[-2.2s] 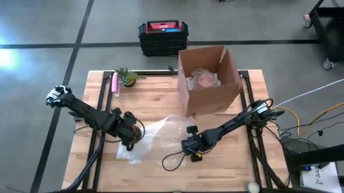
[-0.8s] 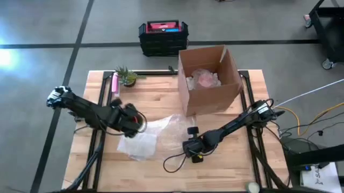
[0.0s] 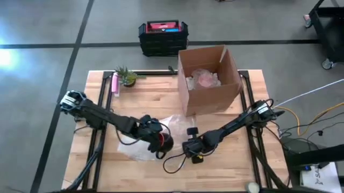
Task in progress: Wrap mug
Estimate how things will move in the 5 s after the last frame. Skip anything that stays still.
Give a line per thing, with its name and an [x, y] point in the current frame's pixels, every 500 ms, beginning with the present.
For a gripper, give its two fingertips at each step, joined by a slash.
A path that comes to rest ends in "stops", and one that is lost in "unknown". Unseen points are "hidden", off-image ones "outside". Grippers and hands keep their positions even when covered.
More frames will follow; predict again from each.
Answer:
black mug with red interior: [164, 143] [173, 142] stops
left gripper: [163, 140]/[161, 144] [170, 139]/[168, 142] [167, 140]/[164, 142] [158, 141]/[157, 144] [152, 135]/[151, 138] [140, 120]/[138, 123] [128, 114]/[126, 118] [130, 121]/[127, 129] [148, 134]/[142, 145] [154, 135]/[153, 148] [154, 135]/[154, 140]

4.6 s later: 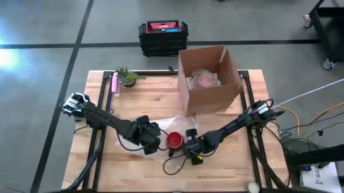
black mug with red interior: [174, 141] [174, 141] [174, 141] [174, 141] [174, 141] [174, 141] [174, 141] [176, 141] [178, 141] [181, 142] [185, 143]
clear bubble wrap sheet: [159, 139] [159, 138] [158, 131] [157, 131] [158, 133] [160, 133] [162, 134] [161, 134] [158, 133] stops
left gripper: [155, 134]/[155, 147] [153, 136]/[153, 138] [139, 112]/[138, 115] [132, 111]/[131, 114] [131, 116]/[130, 119] [138, 121]/[137, 125] [145, 126]/[144, 130] [146, 132]/[145, 136] [143, 139]/[142, 142] [141, 146]/[140, 148] [147, 143]/[146, 145]
right gripper: [184, 148]/[185, 151] [184, 148]/[185, 151] [184, 148]/[185, 151] [184, 148]/[185, 151] [184, 148]/[185, 151] [184, 148]/[185, 151] [184, 148]/[184, 151] [185, 148]/[185, 151] [186, 148]/[187, 151] [188, 147]/[188, 150] [203, 152]/[205, 159]

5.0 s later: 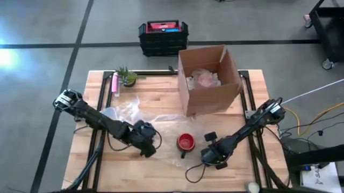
black mug with red interior: [185, 143] [185, 143] [184, 143] [189, 144] [193, 145] [192, 145] [191, 145] [191, 145] stops
left gripper: [147, 143]/[146, 145] [147, 140]/[146, 143] [147, 140]/[146, 143] [147, 141]/[146, 143] [147, 141]/[146, 143] [148, 133]/[148, 137] [148, 124]/[150, 130] [150, 120]/[152, 127] [155, 132]/[156, 137] [161, 143]/[161, 147] [163, 149]/[163, 151]
right gripper: [203, 152]/[205, 159] [193, 148]/[193, 155] [188, 143]/[189, 150] [191, 144]/[193, 150] [195, 145]/[197, 151] [195, 146]/[196, 151] stops

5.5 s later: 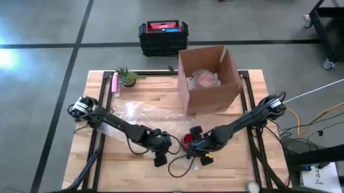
black mug with red interior: [189, 143] [203, 133] [207, 132] [201, 134] [192, 135] [180, 136] [168, 137] [163, 138] stops
clear bubble wrap sheet: [156, 133] [156, 132] [160, 138] [162, 139] [164, 140] [164, 140] [165, 139] [165, 139] [165, 139] [164, 139] [155, 138]
left gripper: [163, 150]/[163, 152] [169, 146]/[169, 149] [182, 152]/[182, 154] [170, 148]/[171, 155] [160, 144]/[162, 152] [156, 139]/[158, 146] [153, 134]/[154, 139] [152, 132]/[152, 136] [153, 133]/[154, 137] [155, 133]/[155, 137] [156, 131]/[156, 135]
right gripper: [190, 145]/[192, 150] [203, 137]/[206, 142] [208, 136]/[209, 142] [202, 137]/[203, 143] [193, 139]/[194, 144] [180, 139]/[180, 145] [166, 140]/[166, 145] [165, 138]/[167, 147] [193, 140]/[195, 150] [209, 141]/[209, 148] [190, 145]/[191, 147]

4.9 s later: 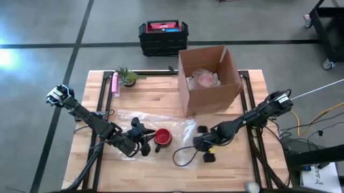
clear bubble wrap sheet: [157, 139] [148, 137] stops
left gripper: [156, 131]/[156, 135] [157, 131]/[157, 136] [160, 134]/[160, 139] [163, 135]/[162, 140] stops
right gripper: [196, 144]/[196, 146] [168, 146]/[169, 148] [155, 137]/[155, 140] [159, 134]/[159, 137] [162, 134]/[164, 139] [161, 134]/[163, 141] [159, 135]/[161, 141] [158, 135]/[160, 140] [157, 135]/[159, 138] stops

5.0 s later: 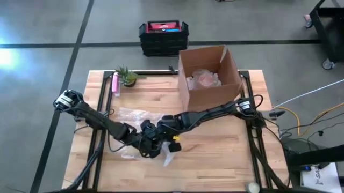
clear bubble wrap sheet: [147, 136] [147, 136] [148, 135] [149, 127] stops
left gripper: [161, 137]/[160, 141] [162, 137]/[161, 141] [161, 137]/[160, 141] [161, 137]/[160, 141] [162, 138]/[161, 142] [157, 140]/[158, 147] [156, 142]/[158, 150] [160, 141]/[161, 147] stops
right gripper: [155, 136]/[156, 139] [162, 127]/[163, 133] [160, 130]/[162, 134] [161, 137]/[162, 140] [160, 142]/[161, 146] [160, 142]/[161, 145] [160, 142]/[161, 145] [161, 141]/[163, 144] [162, 139]/[164, 144] [162, 137]/[166, 144] [160, 138]/[163, 145]

